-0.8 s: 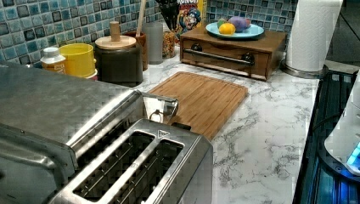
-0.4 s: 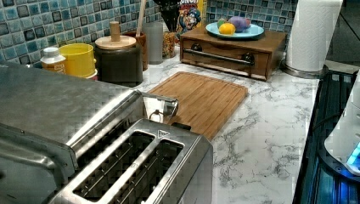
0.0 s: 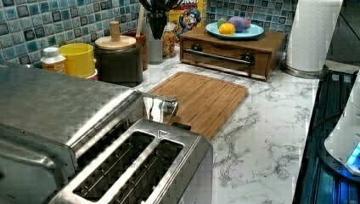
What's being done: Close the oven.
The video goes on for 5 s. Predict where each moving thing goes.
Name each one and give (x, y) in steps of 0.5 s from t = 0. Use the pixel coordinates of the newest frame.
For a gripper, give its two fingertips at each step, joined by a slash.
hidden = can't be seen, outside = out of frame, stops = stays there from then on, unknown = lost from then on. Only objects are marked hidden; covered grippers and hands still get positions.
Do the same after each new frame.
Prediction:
black robot gripper: (156, 39)/(160, 39) (158, 49)/(161, 50) (159, 59)/(163, 60) (144, 73)/(147, 74) (138, 93)/(141, 94) (141, 98)/(144, 99) stops

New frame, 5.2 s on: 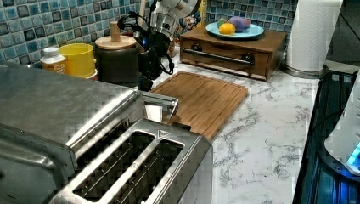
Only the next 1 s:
toaster oven door: (127, 105) (124, 101) (122, 97)
black robot gripper: (140, 99)/(144, 100) (137, 90)/(141, 92) (134, 82)/(138, 83)

